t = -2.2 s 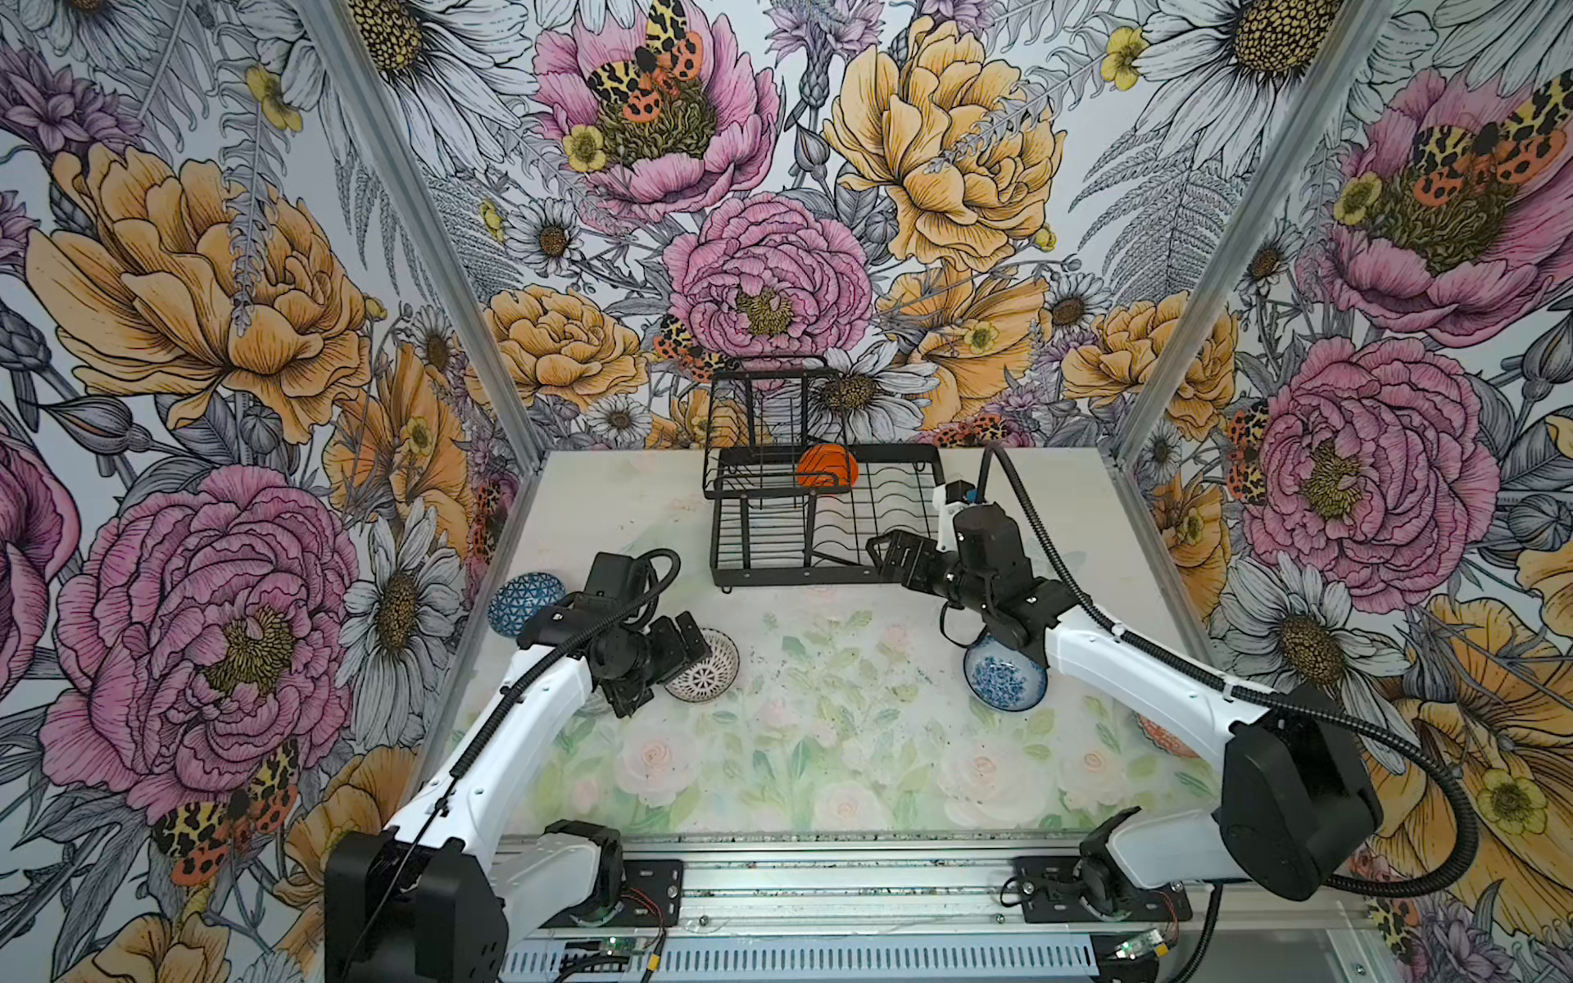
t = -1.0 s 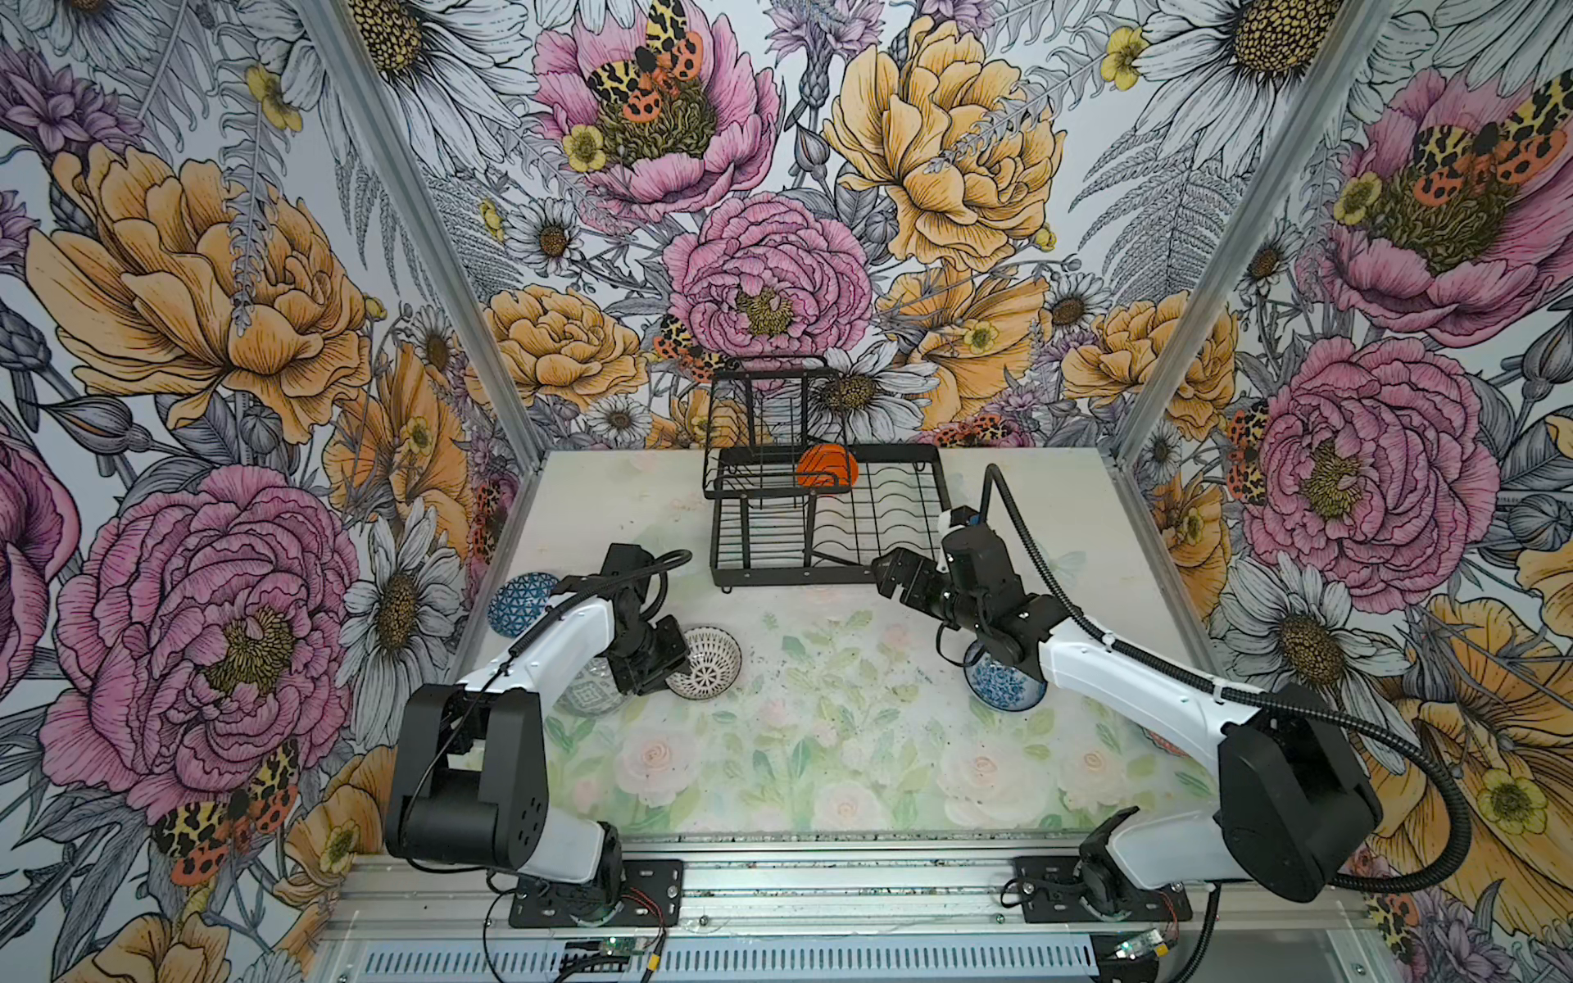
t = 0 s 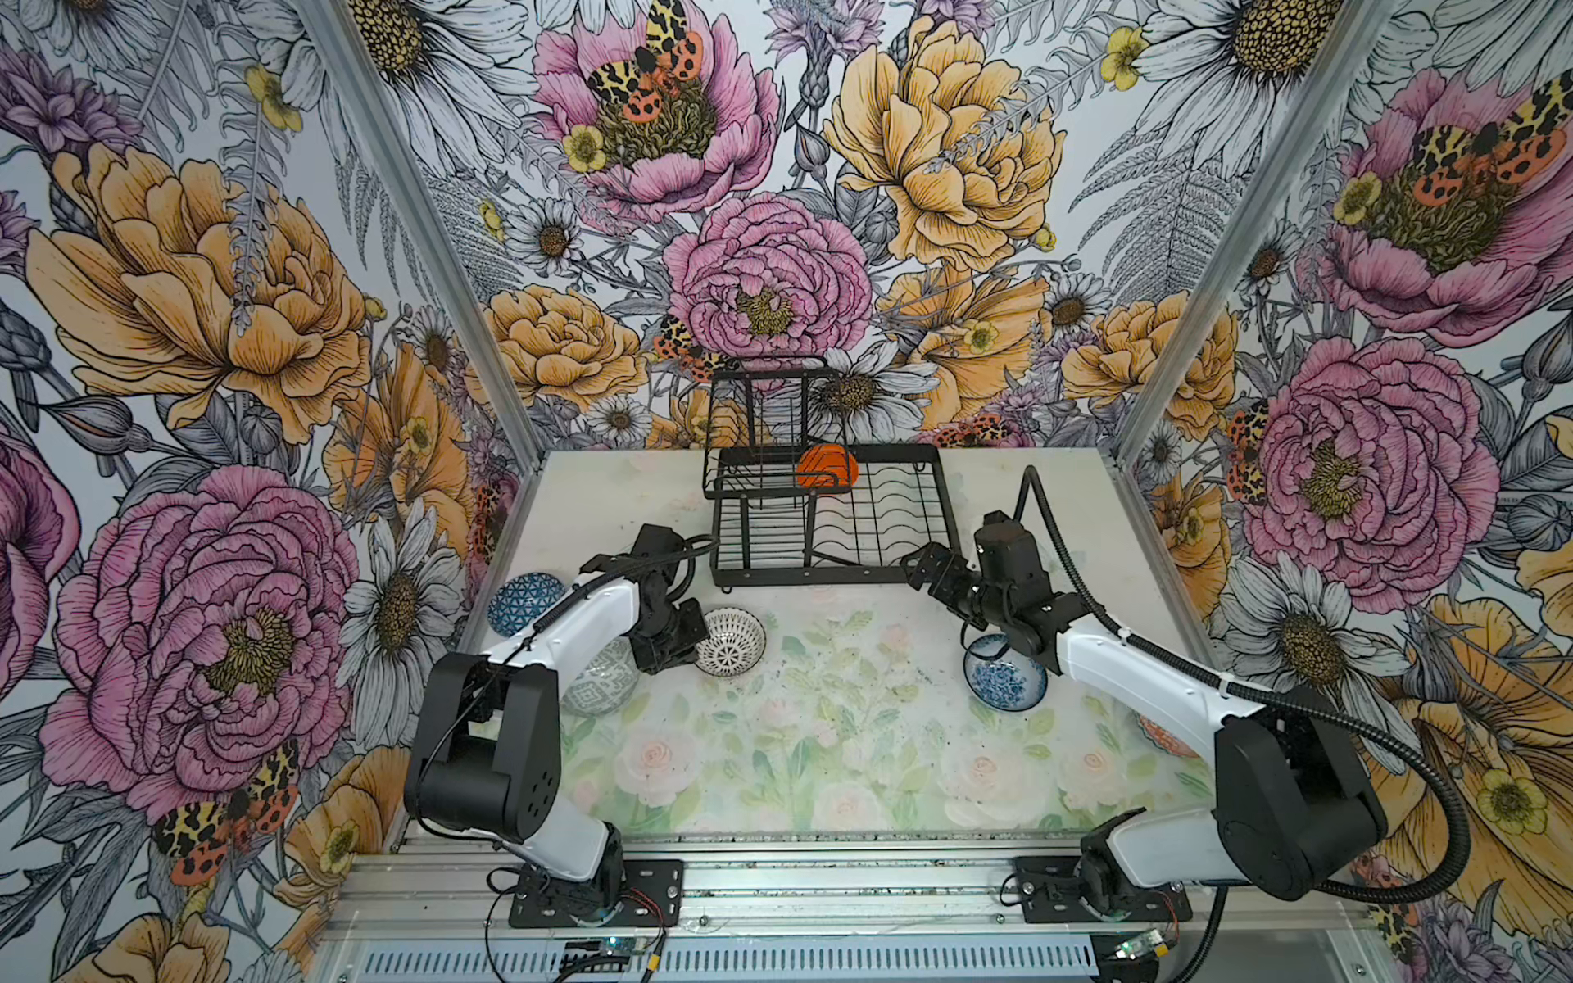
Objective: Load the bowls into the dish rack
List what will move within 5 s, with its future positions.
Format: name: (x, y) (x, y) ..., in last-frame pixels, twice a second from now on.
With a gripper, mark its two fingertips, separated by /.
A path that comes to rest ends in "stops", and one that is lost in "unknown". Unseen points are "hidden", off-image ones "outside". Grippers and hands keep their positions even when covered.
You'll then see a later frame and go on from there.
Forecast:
white lattice-patterned bowl: (728, 641) (717, 626) (673, 581) (624, 506) (665, 389) (744, 348) (779, 345) (799, 363) (805, 373) stops
left gripper: (691, 639)/(703, 646) (681, 627)/(694, 632) (642, 586)/(654, 591) (594, 521)/(607, 526) (636, 422)/(648, 429) (715, 383)/(728, 388) (752, 381)/(764, 384) (774, 398)/(786, 400) (782, 407)/(794, 408) stops
right gripper: (909, 553)/(909, 585) (929, 548)/(929, 579) (929, 534)/(930, 566) (930, 468)/(937, 504) (929, 352)/(947, 420) (876, 289)/(882, 373) (847, 279)/(841, 369) (838, 286)/(834, 375) (831, 299)/(830, 378) (825, 322)/(827, 380) (820, 343)/(826, 381)

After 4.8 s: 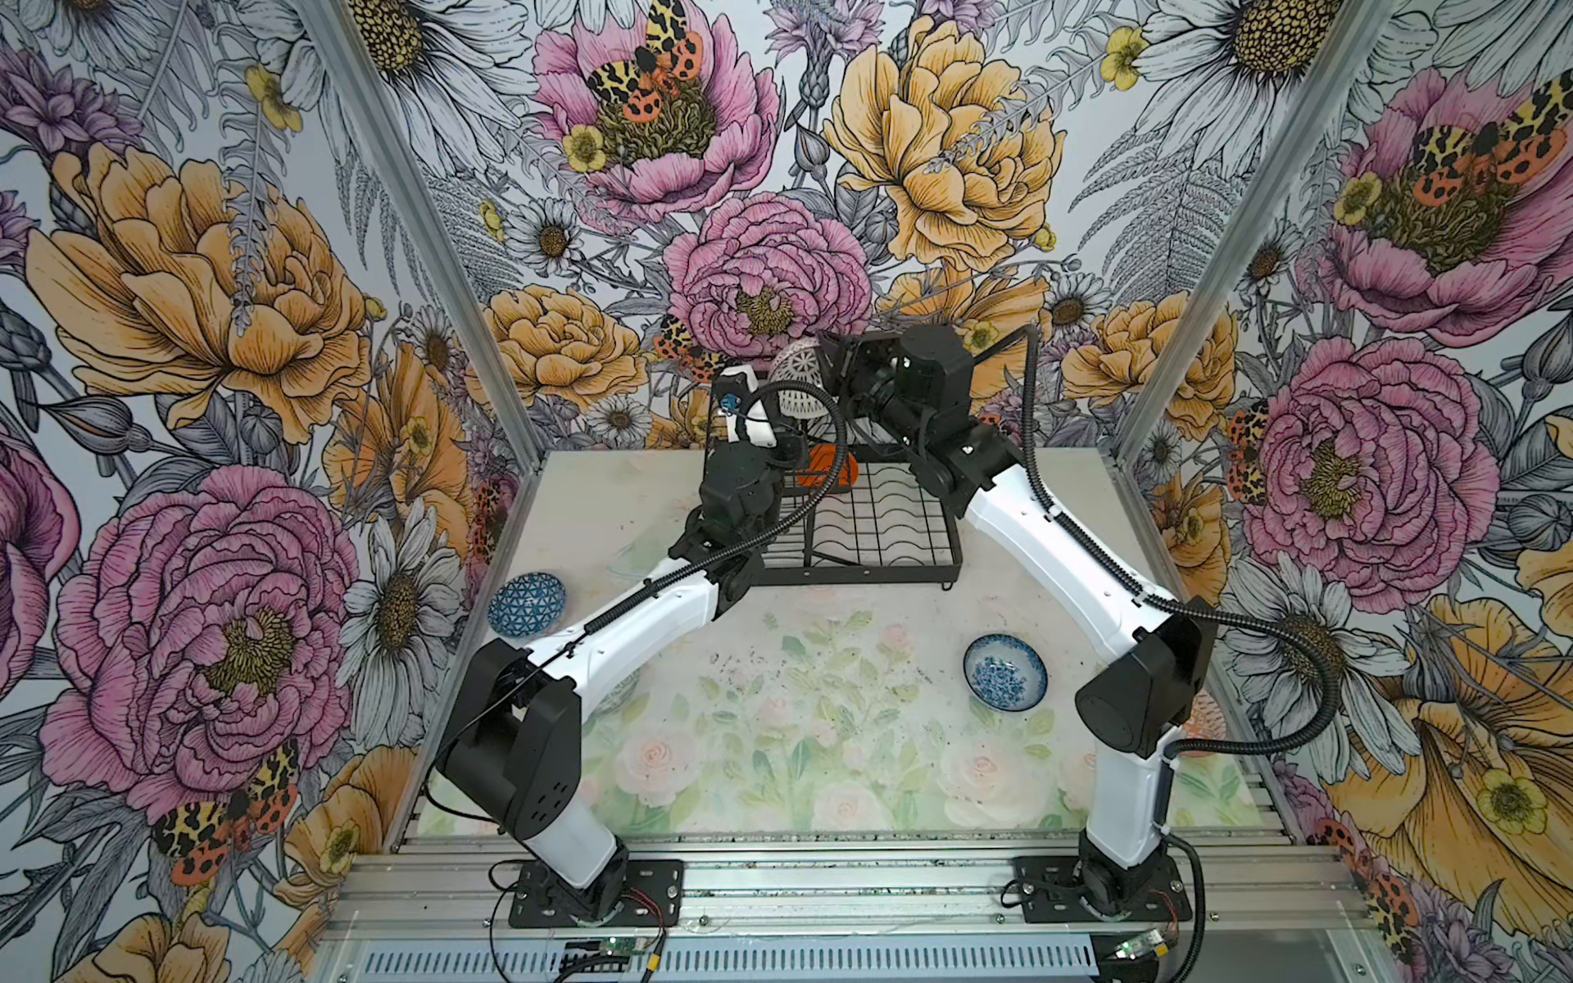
white lattice-patterned bowl: (801, 376) (801, 378) (812, 387) (843, 408) (907, 428) (959, 484) (942, 494) (929, 501) hidden hidden hidden
left gripper: (782, 410)/(794, 410) (782, 413)/(796, 413) (773, 415)/(805, 422) (757, 418)/(794, 435) (764, 435)/(804, 455) (789, 462)/(826, 479) (804, 457)/(837, 478) stops
right gripper: (821, 339)/(826, 381) (818, 349)/(826, 381) (827, 362)/(832, 387) (858, 386)/(863, 405) (922, 408)/(924, 428) (966, 462)/(968, 482) (929, 472)/(934, 490) (891, 475)/(897, 493) (864, 467)/(869, 487) (852, 473)/(857, 491) (844, 480)/(848, 497)

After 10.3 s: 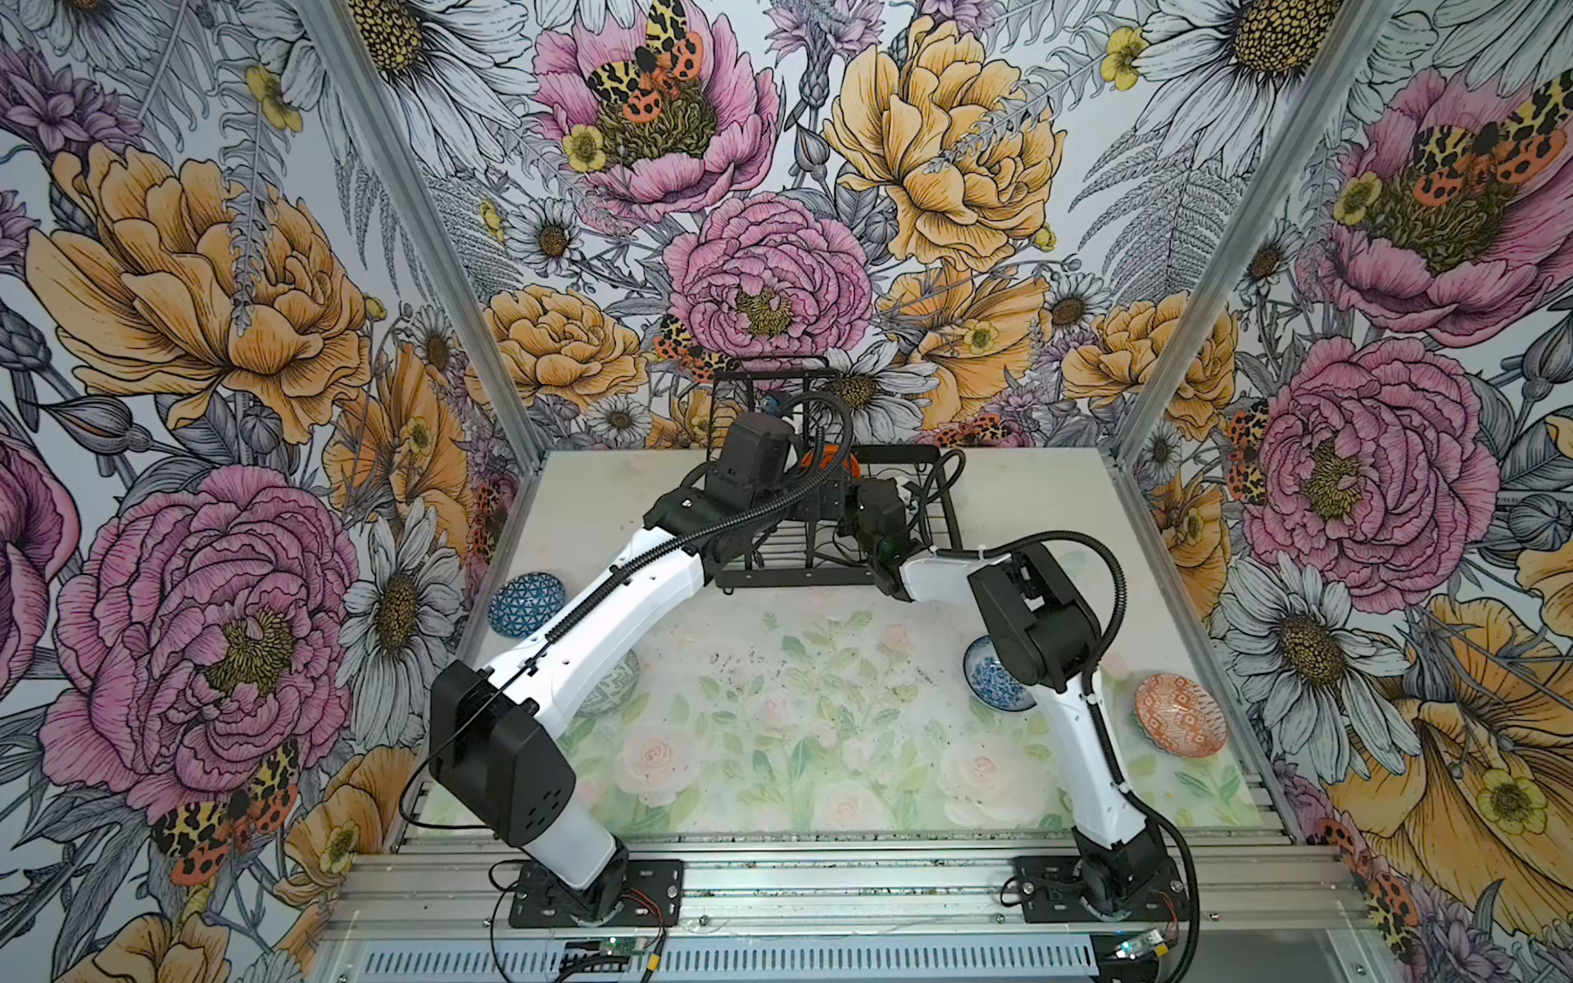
left gripper: (816, 469)/(841, 489) (809, 467)/(836, 487) (800, 469)/(827, 492) (793, 472)/(820, 497) (791, 472)/(818, 499) (791, 473)/(818, 500) (791, 474)/(818, 501) (785, 475)/(812, 504) (769, 478)/(797, 511) (703, 492)/(732, 527) (624, 525)/(654, 560)
right gripper: (841, 491)/(845, 509) (843, 489)/(845, 509) (844, 486)/(845, 512) (847, 482)/(847, 515) (851, 479)/(851, 516) (853, 478)/(853, 517) (855, 477)/(855, 518) (861, 471)/(860, 517) (876, 458)/(872, 513) (882, 446)/(886, 496) (877, 460)/(891, 498)

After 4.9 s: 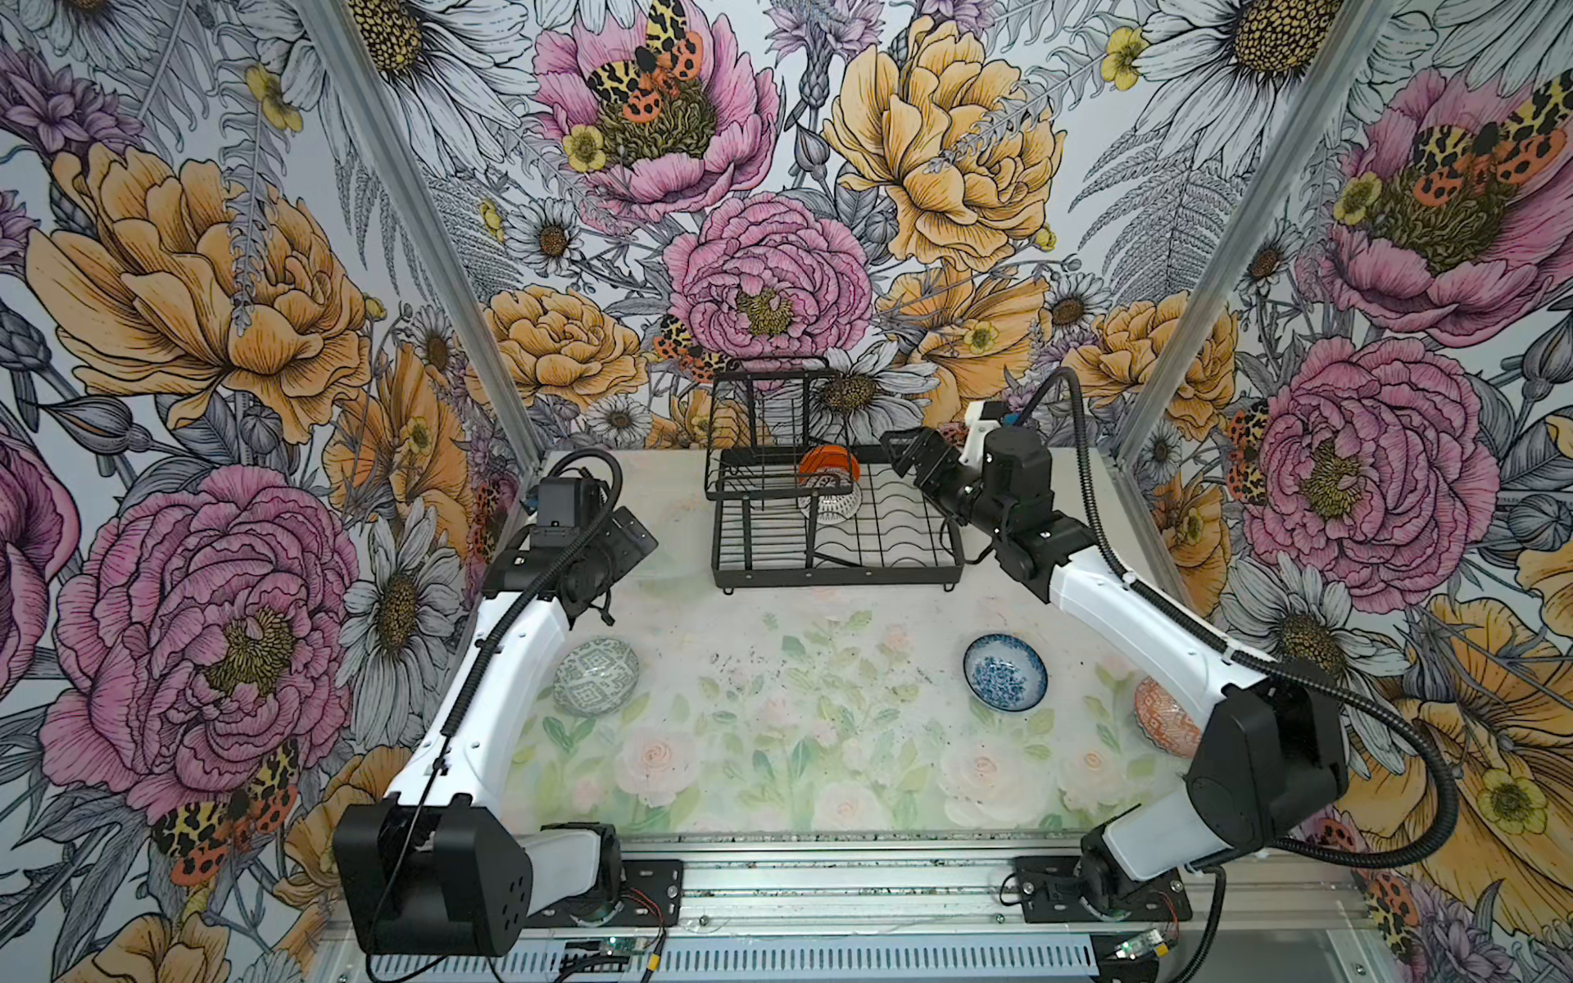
grey-green patterned bowl: (595, 676) (595, 676) (595, 676) (595, 676) (592, 681) (632, 668) (705, 646) (735, 642) (750, 643) stops
left gripper: (624, 509)/(654, 546) (626, 580)/(655, 612) (632, 620)/(657, 644) (619, 658)/(648, 658) (622, 668)/(637, 666) (658, 656)/(673, 654) (730, 639)/(745, 636) (762, 637)/(777, 635) (776, 640)/(793, 638) (754, 628)/(776, 624) (709, 629)/(737, 619)
right gripper: (882, 437)/(897, 477) (862, 529)/(872, 564) (853, 549)/(865, 586) (828, 579)/(853, 618) (821, 587)/(846, 629) (830, 581)/(854, 620) (863, 553)/(880, 592) (873, 569)/(891, 608) (881, 571)/(898, 611) (886, 562)/(901, 601) (875, 554)/(891, 593)

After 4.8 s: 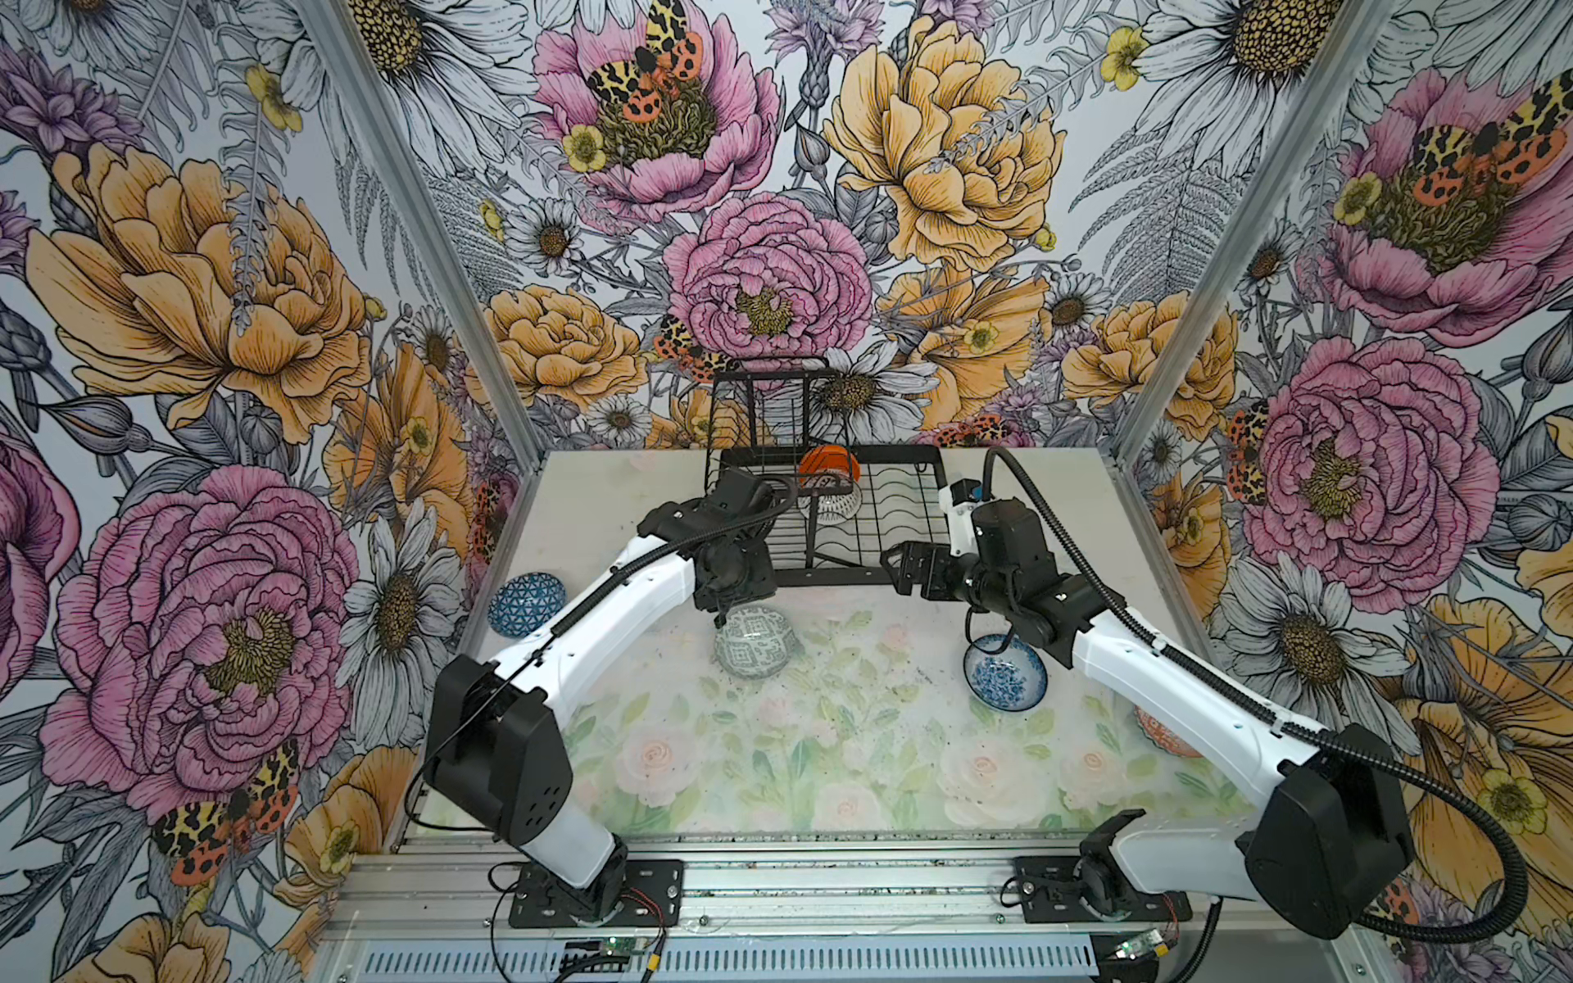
grey-green patterned bowl: (755, 641) (755, 641) (755, 641) (760, 640) (764, 639) (732, 541) (710, 433) (782, 378) (811, 359) (813, 375) (806, 373)
left gripper: (718, 612)/(742, 605) (696, 654)/(730, 641) (710, 649)/(730, 641) (717, 648)/(734, 641) (723, 646)/(737, 641) (696, 564)/(710, 565) (681, 472)/(696, 477) (757, 418)/(772, 420) (784, 401)/(799, 403) (790, 417)/(805, 419) (787, 416)/(802, 419)
right gripper: (885, 553)/(900, 592) (860, 555)/(877, 595) (865, 555)/(880, 595) (865, 554)/(880, 591) (865, 553)/(880, 587) (878, 445)/(905, 491) (880, 319)/(914, 386) (831, 256)/(853, 342) (823, 280)/(831, 361) (829, 290)/(835, 367) (823, 308)/(828, 373)

